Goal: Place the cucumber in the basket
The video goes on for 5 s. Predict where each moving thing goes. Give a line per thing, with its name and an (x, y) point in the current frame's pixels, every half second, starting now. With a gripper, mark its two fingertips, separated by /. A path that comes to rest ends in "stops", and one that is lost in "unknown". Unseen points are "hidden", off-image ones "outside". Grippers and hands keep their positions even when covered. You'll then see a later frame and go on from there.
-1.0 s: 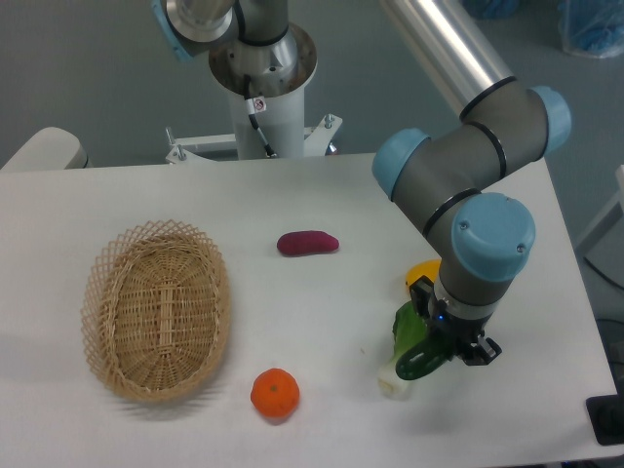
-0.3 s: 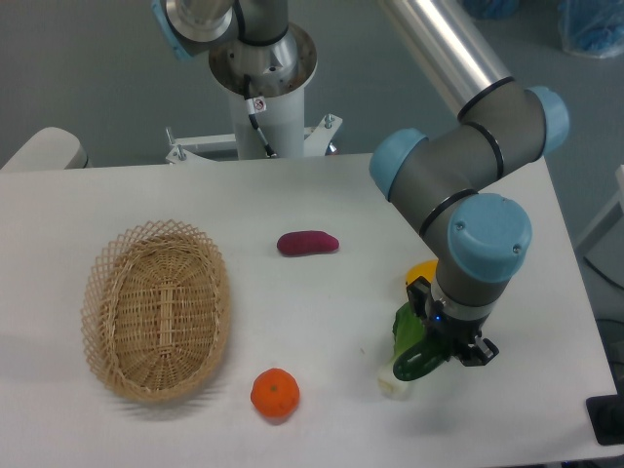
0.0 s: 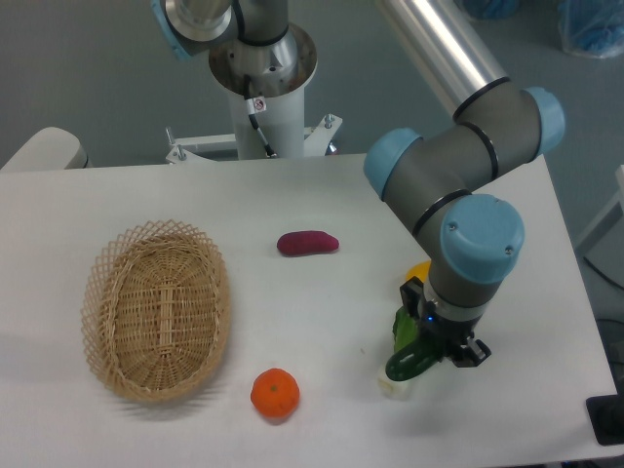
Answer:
dark green cucumber: (437, 347) (387, 343) (301, 324) (224, 307) (175, 301) (161, 302) (160, 315) stops
gripper: (443, 355)/(426, 337) (393, 351)/(379, 332) (311, 338)/(300, 318) (225, 315)/(217, 295) (169, 319)/(159, 301) (164, 315)/(152, 299) (168, 335)/(140, 303) (181, 344)/(145, 306) (248, 352)/(208, 314) (333, 345)/(295, 302) (395, 353)/(355, 306)

